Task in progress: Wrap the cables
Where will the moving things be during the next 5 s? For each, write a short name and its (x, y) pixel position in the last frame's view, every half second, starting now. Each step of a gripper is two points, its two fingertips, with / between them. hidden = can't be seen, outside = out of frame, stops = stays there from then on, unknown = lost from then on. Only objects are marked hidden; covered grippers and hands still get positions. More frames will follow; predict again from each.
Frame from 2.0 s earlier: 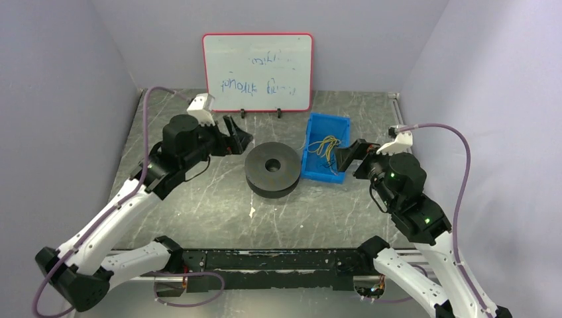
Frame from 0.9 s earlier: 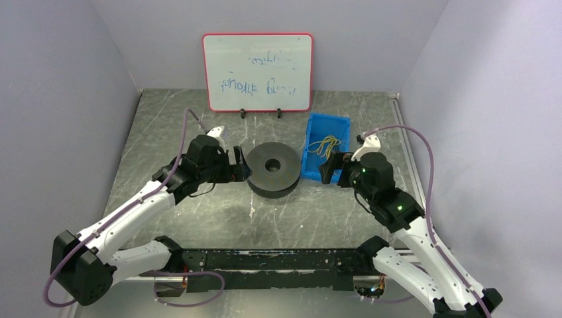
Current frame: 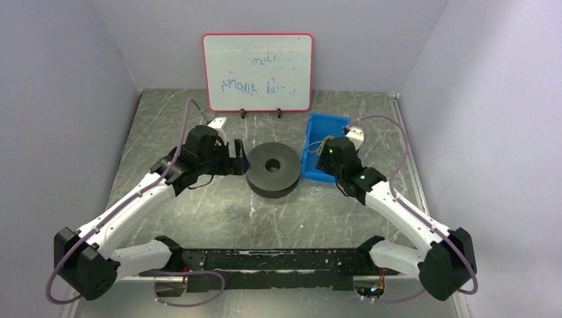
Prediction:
yellow cable: (327, 147) (327, 147) (327, 147) (327, 147) (327, 148) (327, 148) (326, 148) (328, 137) (333, 137) (337, 126) (338, 117)
robot's left gripper: (226, 164)/(249, 165) (219, 157)/(243, 162) (219, 163)/(242, 169) (217, 163)/(241, 169) stops
robot's right gripper: (320, 158)/(334, 162) (318, 149)/(325, 154) (318, 141)/(323, 146) (319, 139)/(323, 145) (315, 139)/(319, 144) (315, 141)/(316, 144) (317, 138)/(317, 138) (328, 115)/(328, 115) (337, 103)/(337, 103) (347, 84)/(347, 84) (344, 81)/(344, 81)

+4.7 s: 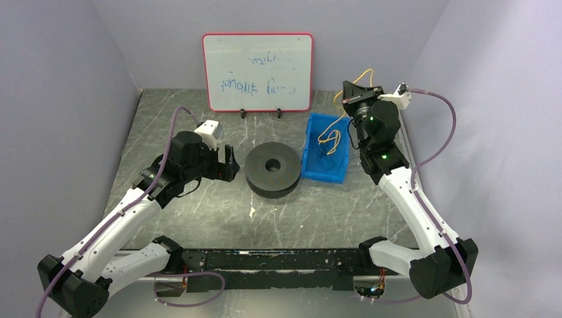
yellow cable: (338, 119) (338, 115) (337, 114) (330, 132) (316, 158) (302, 178) (279, 186) (266, 197) (262, 208) (264, 212) (266, 216)
robot's left gripper: (214, 161)/(238, 167) (214, 161)/(238, 167) (214, 161)/(238, 167) (215, 160)/(238, 166) (226, 155)/(246, 163) (251, 171)/(259, 178) (263, 172)/(262, 176) (264, 178)/(256, 181) (266, 180)/(255, 181) (266, 181)/(258, 181) (267, 182)/(261, 182)
robot's right gripper: (347, 82)/(347, 82) (343, 80)/(343, 80) (344, 73)/(344, 73) (331, 86)/(331, 86) (317, 122)/(317, 122) (304, 154)/(304, 154) (278, 172)/(278, 172) (268, 188)/(268, 188) (264, 204)/(264, 204) (268, 210)/(268, 210) (271, 217)/(271, 217)

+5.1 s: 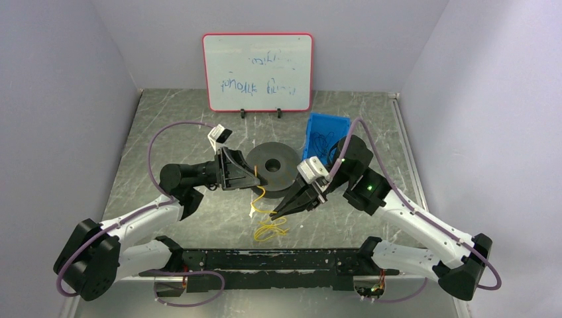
yellow cable: (266, 217) (267, 218) (268, 217) (270, 209) (263, 194) (251, 188) (254, 186) (254, 184) (251, 192) stops
robot's left gripper: (267, 182)/(260, 182) (266, 183)/(263, 183) (265, 181)/(265, 181) (259, 159)/(259, 159) (247, 143)/(247, 144) (240, 132)/(240, 133) (235, 126)/(235, 126) (242, 125)/(242, 125) (241, 125)/(241, 126) (244, 129)/(244, 130) (244, 133)/(244, 133)
robot's right gripper: (271, 218)/(271, 218) (272, 219)/(272, 219) (274, 223)/(274, 223) (277, 209)/(277, 209) (271, 191)/(272, 188) (260, 201)/(263, 192) (265, 213)/(268, 205) (266, 224)/(268, 215) (266, 227)/(269, 220) stops

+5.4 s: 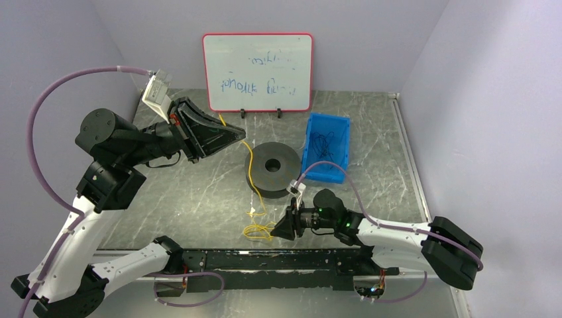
yellow cable: (256, 195) (256, 195) (256, 195) (254, 193) (258, 187) (270, 176) (266, 173) (245, 181) (216, 195) (192, 210) (167, 230)
robot's left gripper: (244, 133)/(244, 133) (244, 133)/(244, 133) (245, 133)/(245, 134) (246, 137)/(246, 138) (237, 152)/(238, 153) (227, 162)/(227, 162) (191, 162)/(192, 163) (113, 170)/(114, 170) (54, 193)/(55, 194) outside (7, 226)/(8, 227)
robot's right gripper: (271, 233)/(274, 228) (273, 237)/(275, 233) (273, 237)/(274, 236) (272, 224)/(272, 224) (286, 179)/(286, 179) (312, 144)/(312, 144) (365, 112)/(365, 112) (392, 119)/(392, 119) (415, 137)/(415, 137) (418, 173)/(418, 173) (415, 192)/(415, 192)

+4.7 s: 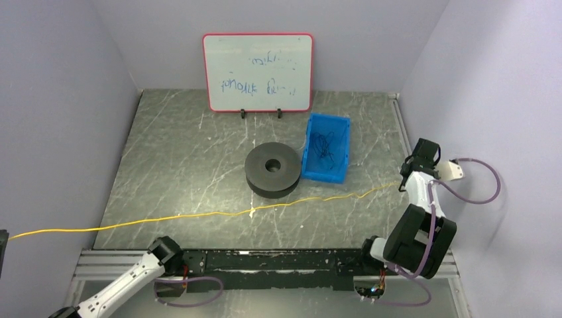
yellow cable: (184, 215) (150, 244) (140, 235) (162, 231) (199, 223) (220, 225) (223, 223) (225, 221) (248, 205) (314, 183) (418, 164)
robot's left gripper: (2, 227)/(2, 227) (11, 225)/(11, 226) (44, 212)/(44, 212) (121, 180)/(121, 181) (189, 165)/(189, 165) (238, 163)/(238, 164) (246, 158)/(246, 159) (251, 157)/(251, 157) (243, 143)/(252, 157) (235, 138)/(249, 149) (234, 136)/(251, 145)
robot's right gripper: (417, 182)/(417, 182) (413, 180)/(417, 196) (382, 121)/(395, 141) (303, 114)/(319, 114) (255, 169)/(258, 147) (245, 187)/(241, 158) (245, 187)/(241, 169) (246, 184)/(246, 184) (263, 159)/(263, 159) (346, 120)/(346, 120) (458, 104)/(458, 104)

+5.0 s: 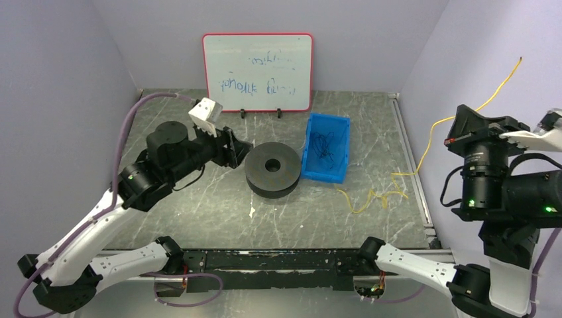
yellow cable: (420, 163) (377, 174) (355, 179) (343, 183) (339, 183) stops
robot's left gripper: (235, 137)/(252, 145) (231, 152)/(249, 154) (226, 162)/(246, 158) (234, 174)/(248, 166) (245, 176)/(253, 167) (252, 172)/(255, 167) (256, 170)/(256, 169) (254, 162)/(254, 162) (262, 160)/(262, 160) (266, 169)/(267, 169) (275, 181)/(276, 182)
robot's right gripper: (459, 104)/(459, 104) (380, 119)/(380, 119) (357, 134)/(357, 134) (343, 143)/(343, 143) (338, 148)/(338, 148) (338, 149)/(338, 149) (337, 150)/(337, 150) (337, 150)/(337, 150) (338, 150)/(338, 150) stops

